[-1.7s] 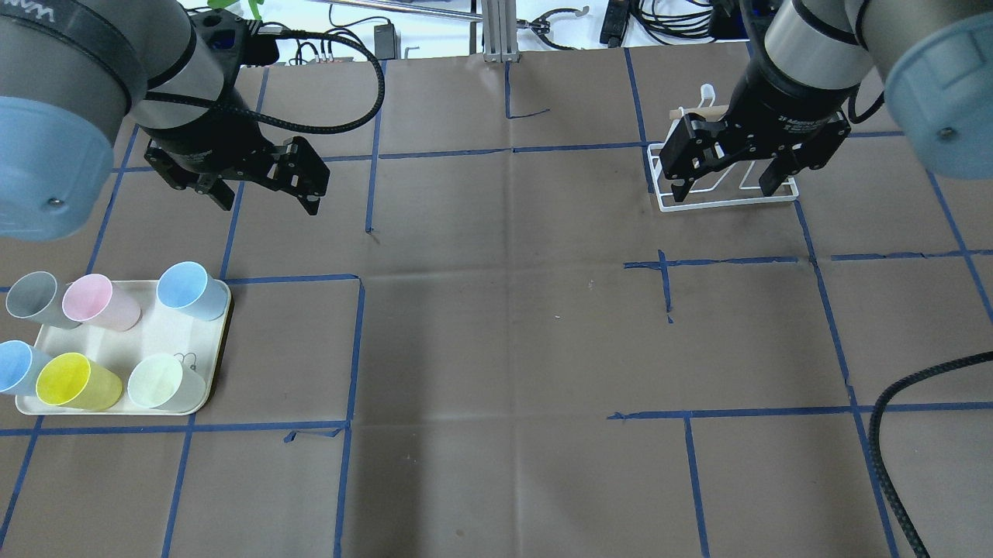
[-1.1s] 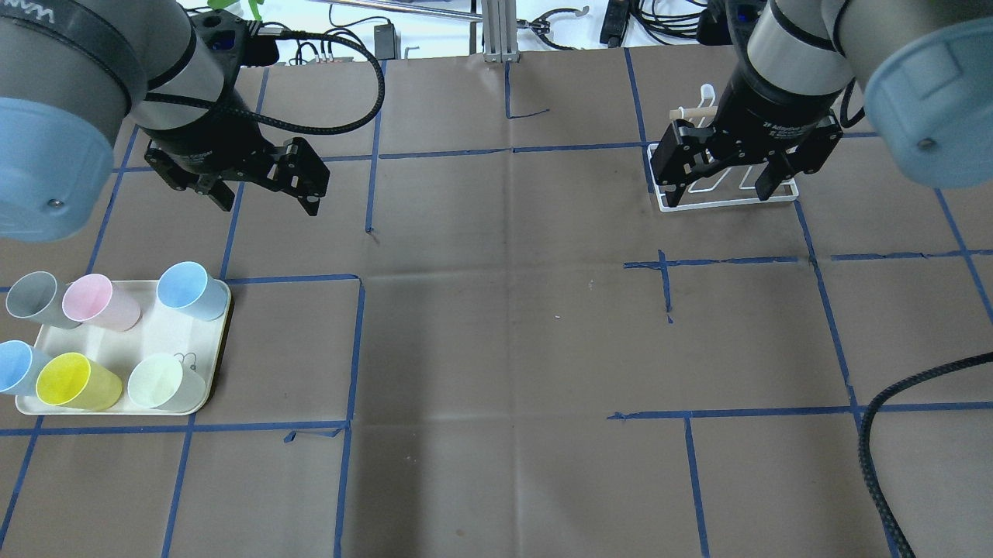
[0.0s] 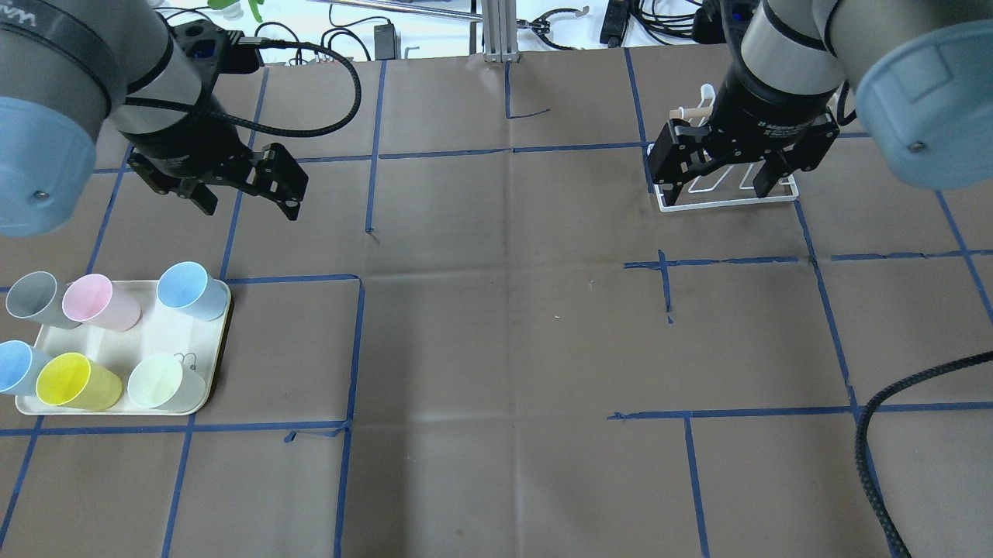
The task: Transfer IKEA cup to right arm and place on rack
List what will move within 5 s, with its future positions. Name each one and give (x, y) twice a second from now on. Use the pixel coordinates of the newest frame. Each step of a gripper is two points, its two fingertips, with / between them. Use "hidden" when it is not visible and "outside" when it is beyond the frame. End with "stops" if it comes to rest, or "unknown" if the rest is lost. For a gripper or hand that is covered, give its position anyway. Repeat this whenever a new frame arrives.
light blue cup: (192, 291) (192, 291) (192, 291) (192, 291) (192, 291) (192, 291) (193, 292) (189, 294) (154, 280) (122, 238) (138, 194)
robot's left gripper: (217, 209)/(293, 213) (95, 228)/(168, 229) (64, 253)/(133, 250) (108, 260)/(172, 258) (157, 279)/(214, 279) (179, 292)/(233, 292) (182, 295)/(233, 295) (197, 299)/(210, 299) (174, 280)/(175, 280) (130, 232)/(132, 231) (147, 191)/(149, 191)
robot's right gripper: (670, 199)/(752, 193) (670, 196)/(752, 190) (670, 194)/(752, 188) (669, 189)/(752, 182) (670, 189)/(752, 183) (669, 191)/(751, 185) (669, 193)/(751, 187) (669, 193)/(750, 187) (669, 194)/(750, 188) (660, 187)/(741, 183) (618, 138)/(694, 144)

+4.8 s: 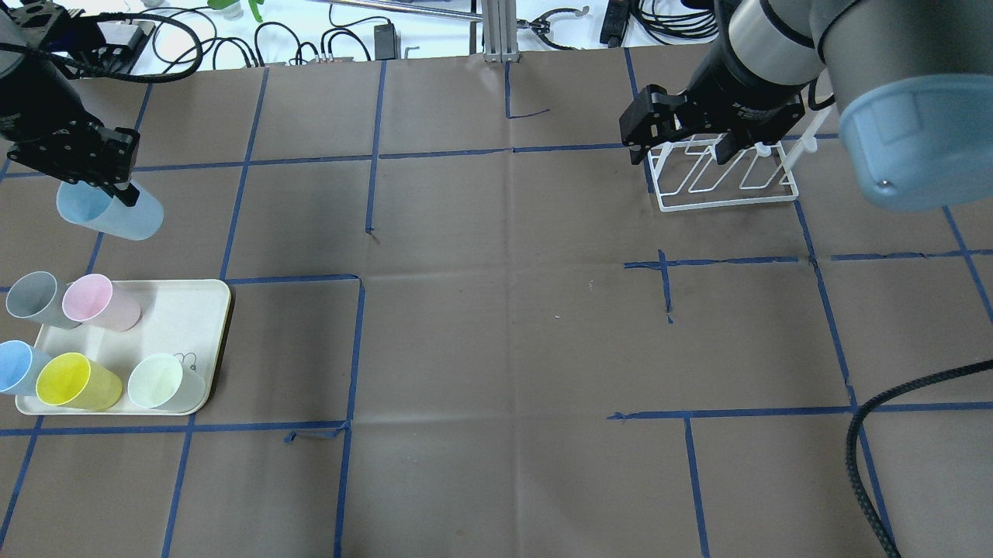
light blue cup: (112, 209) (195, 161) (278, 113) (366, 107) (416, 140) (426, 148) (435, 154) (448, 160) stops
robot's left gripper: (130, 202)/(132, 202) (200, 151)/(202, 151) (289, 110)/(290, 110) (385, 127)/(386, 127) (429, 162)/(430, 163) (440, 170)/(442, 170) (450, 176)/(451, 177) (464, 183)/(465, 184) stops
robot's right gripper: (636, 158)/(714, 159) (582, 87)/(654, 110) (542, 50)/(599, 95) (538, 57)/(567, 123) (551, 107)/(558, 174) (544, 133)/(551, 196) (503, 123)/(515, 185) (478, 117)/(492, 176) (478, 122)/(492, 180) (466, 138)/(482, 194) (458, 138)/(474, 195)

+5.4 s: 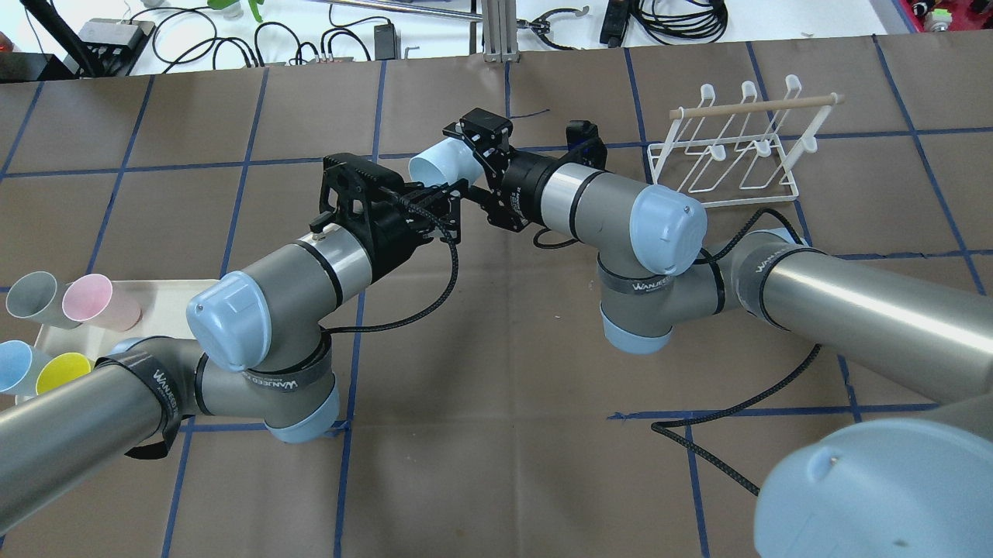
light blue cup: (450, 161) (450, 161) (450, 162) (450, 163) (447, 163) (448, 162) (461, 152) (521, 112) (598, 74) (671, 43) (719, 28)
robot's left gripper: (464, 183)/(466, 184) (464, 183)/(465, 184) (464, 183)/(466, 184) (465, 183)/(466, 184) (463, 179)/(465, 180) (435, 164)/(477, 178) (386, 170)/(446, 184) (340, 201)/(407, 208) (287, 216)/(363, 215) (244, 188)/(329, 184) (250, 189)/(332, 186)
robot's right gripper: (450, 131)/(466, 189) (448, 131)/(464, 188) (446, 135)/(462, 190) (445, 138)/(458, 185) (443, 139)/(456, 181) (443, 139)/(455, 182) (456, 125)/(468, 168) (515, 77)/(530, 118) (591, 45)/(622, 67) (656, 25)/(698, 33) (692, 13)/(735, 15)

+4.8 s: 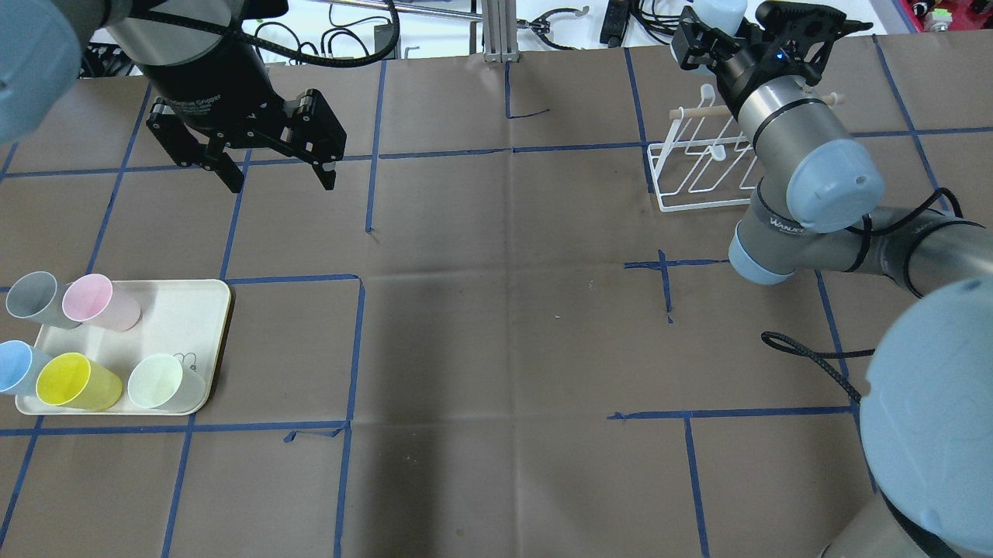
light blue cup: (715, 25) (725, 34) (726, 44) (722, 53) (717, 66) (709, 89) (701, 115) stops
pale greenish-white cup: (166, 383) (166, 383) (166, 383) (166, 383) (166, 383) (166, 383) (166, 383) (166, 383) (162, 386) (143, 386) (94, 328)
robot's left gripper: (245, 186)/(329, 183) (257, 188)/(335, 186) (175, 207)/(249, 203) (95, 271)/(164, 268) (90, 320)/(159, 319) (112, 350)/(178, 349) (142, 386)/(204, 384) (160, 400)/(218, 399) (160, 397)/(206, 397) (167, 390)/(170, 390) (112, 333)/(114, 333)
robot's right gripper: (688, 13)/(731, 17) (704, 25)/(746, 26) (704, 40)/(745, 40) (701, 46)/(741, 47) (696, 60)/(735, 60) (690, 66)/(736, 68) (688, 66)/(742, 69) (694, 46)/(750, 49) (702, 8)/(764, 9) outside/(707, 1) (596, 21)/(643, 42)

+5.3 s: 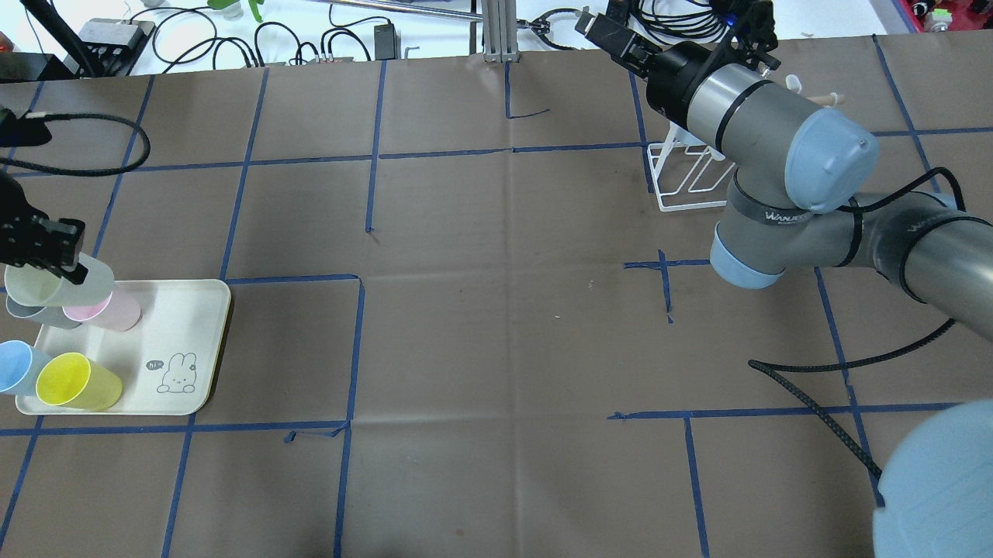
pale greenish-white cup: (60, 281) (81, 185) (162, 121) (267, 72) (342, 77) (399, 92) (440, 103) (463, 110) (470, 112) stops
robot's left gripper: (80, 281)/(82, 281) (89, 181)/(91, 181) (180, 116)/(182, 116) (280, 79)/(281, 79) (355, 94)/(356, 95) (413, 119)/(414, 120) (453, 124)/(454, 124) (483, 136)/(484, 137) stops
robot's right gripper: (583, 21)/(623, 52) (570, 13)/(590, 71) (566, 7)/(571, 75) (558, 17)/(558, 87) (559, 47)/(557, 115) (558, 50)/(556, 117) (537, 57)/(538, 124) (513, 56)/(517, 121) (502, 54)/(507, 118) (501, 66)/(507, 129) (495, 72)/(502, 135)

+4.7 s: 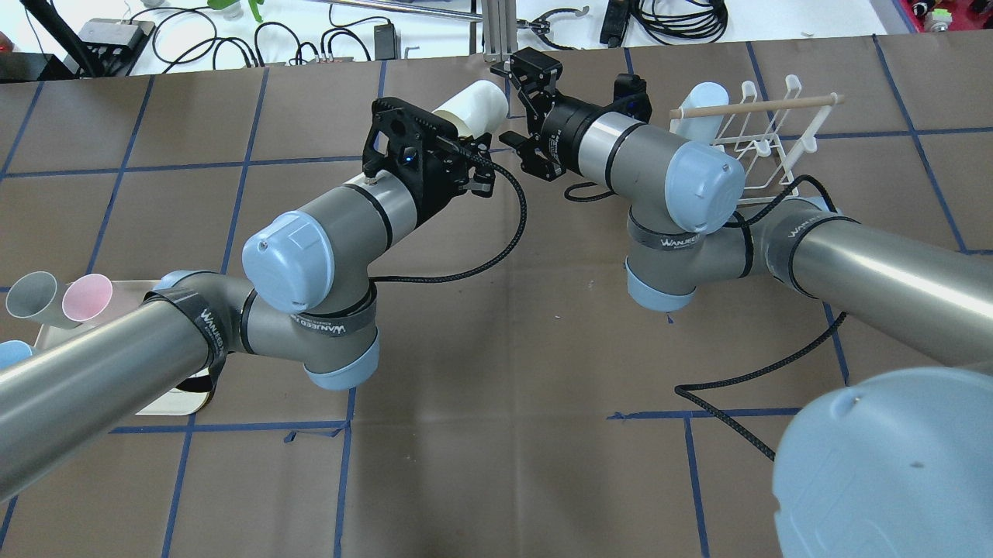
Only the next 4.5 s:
pale greenish-white cup: (472, 112) (472, 112) (472, 112) (472, 112) (472, 112) (472, 113) (470, 113) (468, 113) (468, 114) (508, 98)
robot's left gripper: (486, 137)/(487, 138) (486, 137)/(488, 138) (486, 137)/(488, 138) (486, 137)/(487, 138) (486, 137)/(487, 138) (486, 137)/(487, 138) (485, 136)/(487, 137) (468, 126)/(496, 138) (426, 120)/(486, 144) (345, 140)/(408, 156)
robot's right gripper: (498, 69)/(504, 132) (493, 75)/(500, 138) (482, 82)/(491, 145) (477, 71)/(486, 134) (471, 74)/(484, 136) (467, 77)/(480, 137) (466, 83)/(476, 128) (464, 83)/(474, 128) (467, 82)/(477, 127) (507, 61)/(515, 107)

